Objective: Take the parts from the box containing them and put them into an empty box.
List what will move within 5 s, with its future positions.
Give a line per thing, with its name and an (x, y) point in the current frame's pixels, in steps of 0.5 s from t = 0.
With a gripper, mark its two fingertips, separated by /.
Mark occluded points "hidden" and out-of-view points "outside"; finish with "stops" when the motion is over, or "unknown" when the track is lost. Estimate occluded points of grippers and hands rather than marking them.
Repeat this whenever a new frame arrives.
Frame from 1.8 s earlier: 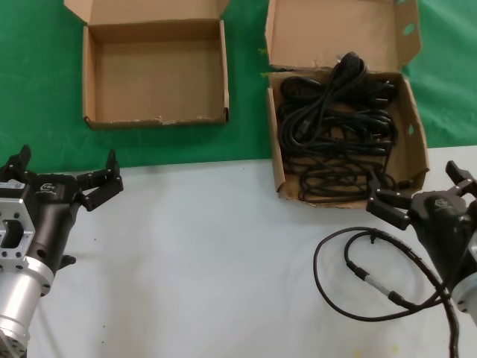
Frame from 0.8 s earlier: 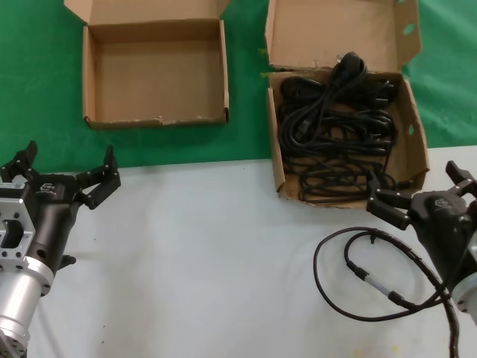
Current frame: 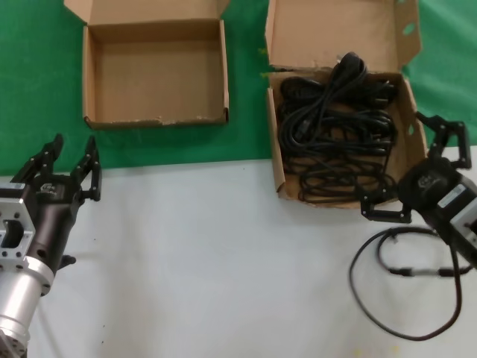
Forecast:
bundled black power cord: (321, 105) (321, 105) (321, 105) (321, 105) (321, 105) (320, 102) (317, 96) (296, 87) (247, 72) (197, 57) (168, 62)
robot's left gripper: (58, 137)/(91, 138) (68, 136)/(82, 136) (73, 136)/(78, 136) stops
robot's right gripper: (355, 176)/(419, 116) (343, 171)/(347, 97) (341, 159)/(322, 95) (341, 146)/(317, 87) (333, 140)/(311, 85) (321, 132)/(307, 98) (314, 122)/(308, 107) (311, 95)/(309, 88) (249, 33)/(247, 26) (183, 50)/(180, 43) (175, 75)/(171, 65)

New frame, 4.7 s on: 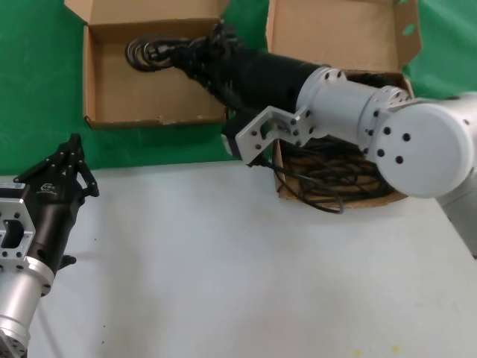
bundled black power cord: (177, 51) (162, 70) (148, 89) stops
robot's left gripper: (73, 136)/(78, 136) (73, 136)/(78, 136) (73, 136)/(78, 136) (73, 136)/(78, 136) (69, 136)/(81, 136) (55, 138)/(90, 140) (38, 143)/(100, 145) (25, 148)/(106, 150) (22, 150)/(106, 152) stops
robot's right gripper: (180, 64)/(177, 57) (178, 72)/(172, 56) (220, 38)/outside (251, 67)/outside (256, 82)/outside (267, 101)/(311, 18) (288, 117)/(350, 49) (316, 135)/(390, 87) (349, 156)/(427, 131) (368, 170)/(446, 157) (368, 170)/(446, 157)

